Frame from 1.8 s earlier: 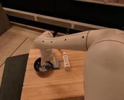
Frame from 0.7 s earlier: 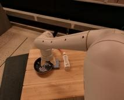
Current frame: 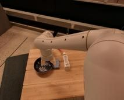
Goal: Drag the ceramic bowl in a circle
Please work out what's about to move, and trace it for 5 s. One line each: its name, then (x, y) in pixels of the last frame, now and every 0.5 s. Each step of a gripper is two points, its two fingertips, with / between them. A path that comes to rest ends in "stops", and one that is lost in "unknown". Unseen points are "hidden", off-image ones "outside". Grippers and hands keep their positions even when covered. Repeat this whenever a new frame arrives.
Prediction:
robot's right gripper: (43, 66)/(56, 64) (44, 57)/(56, 54) (44, 56)/(56, 53) (46, 55)/(57, 52) (47, 58)/(56, 54) (47, 59)/(57, 56) (47, 59)/(55, 54) (46, 61)/(54, 56) (46, 64)/(54, 59) (47, 64)/(52, 61) (49, 61)/(50, 61)

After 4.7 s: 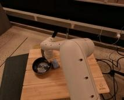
black ceramic bowl with handle: (42, 65) (41, 65) (43, 67) (44, 64) (42, 62) (39, 64) (40, 67) (44, 64) (42, 61) (37, 64) (39, 68)
robot's right gripper: (49, 63)/(51, 61) (49, 61)/(50, 60) (51, 63)/(51, 63) (52, 60)/(53, 60) (50, 56)/(51, 56) (45, 59)/(45, 59) (49, 64)/(49, 64) (52, 61)/(53, 60) (50, 57)/(51, 57) (44, 59)/(45, 58) (47, 64)/(48, 64)

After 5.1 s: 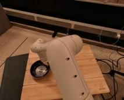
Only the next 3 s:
black ceramic bowl with handle: (40, 69) (44, 65) (43, 62) (43, 62) (43, 63) (42, 63) (41, 64)
robot's right gripper: (49, 64)/(49, 64) (53, 59)/(53, 59) (49, 57)/(49, 57) (45, 62)/(45, 61) (50, 60)/(51, 60) (46, 60)/(51, 56) (46, 63)/(53, 58)

